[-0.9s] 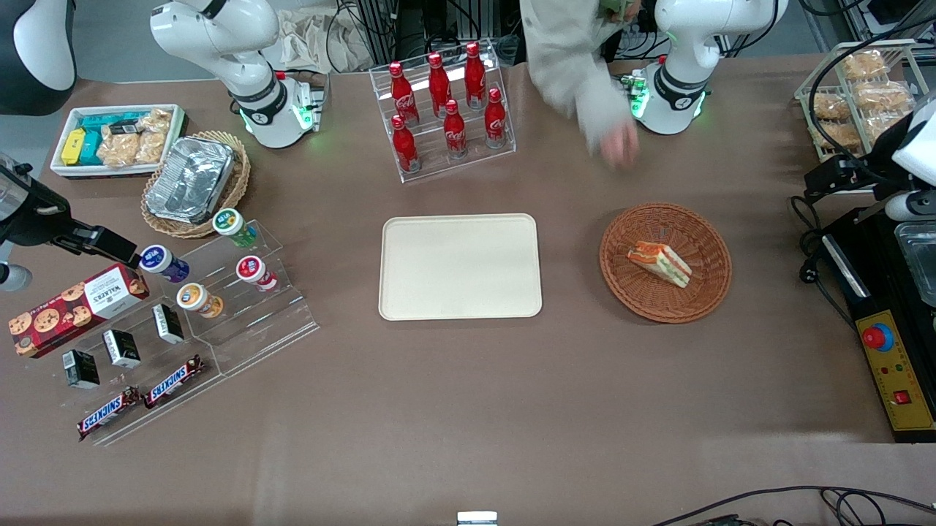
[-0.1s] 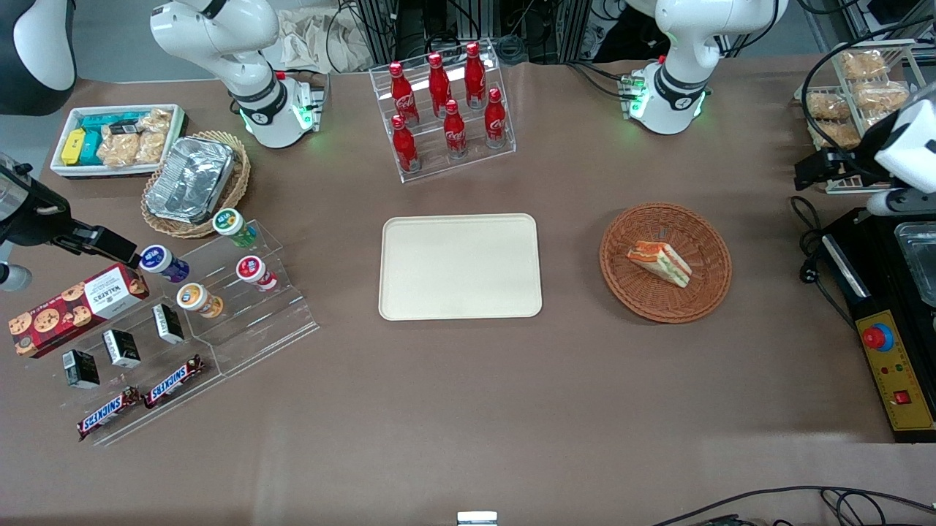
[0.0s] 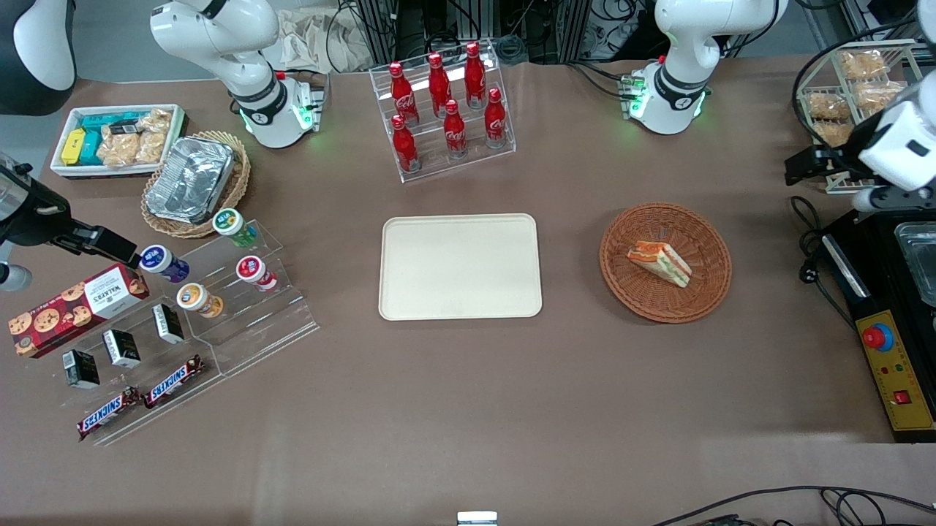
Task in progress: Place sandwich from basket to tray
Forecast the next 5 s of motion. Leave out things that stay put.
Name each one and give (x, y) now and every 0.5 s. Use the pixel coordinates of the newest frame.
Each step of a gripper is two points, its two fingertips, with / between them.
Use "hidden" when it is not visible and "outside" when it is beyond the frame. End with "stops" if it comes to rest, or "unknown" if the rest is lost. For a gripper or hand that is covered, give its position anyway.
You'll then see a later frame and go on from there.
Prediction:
wrapped triangular sandwich: (660, 263) (660, 263) (660, 263) (660, 263) (660, 263) (660, 263) (660, 263) (666, 260) (678, 255) (695, 243) (645, 238)
gripper: (787, 180)/(844, 176) (737, 191)/(782, 183) (700, 218)/(736, 200) (676, 251)/(704, 227) (664, 266)/(690, 239) (653, 270)/(678, 244) (647, 270)/(671, 245) (650, 270)/(663, 255) (674, 256)/(680, 248) (699, 240)/(705, 234) (630, 220)/(637, 216)

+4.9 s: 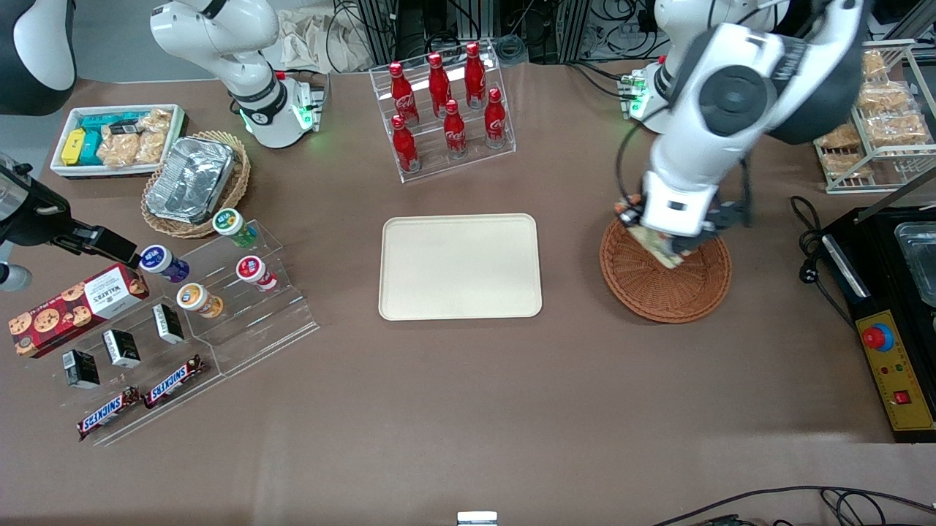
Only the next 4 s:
wrapped triangular sandwich: (652, 237) (607, 248) (562, 260) (524, 269) stops
gripper: (642, 223)/(649, 219) (574, 216)/(581, 214) (517, 236)/(524, 235) (512, 249)/(519, 249) (508, 254)/(522, 254) (533, 261)/(575, 256) (624, 246)/(673, 239) (703, 227)/(760, 221) (747, 215)/(808, 211)

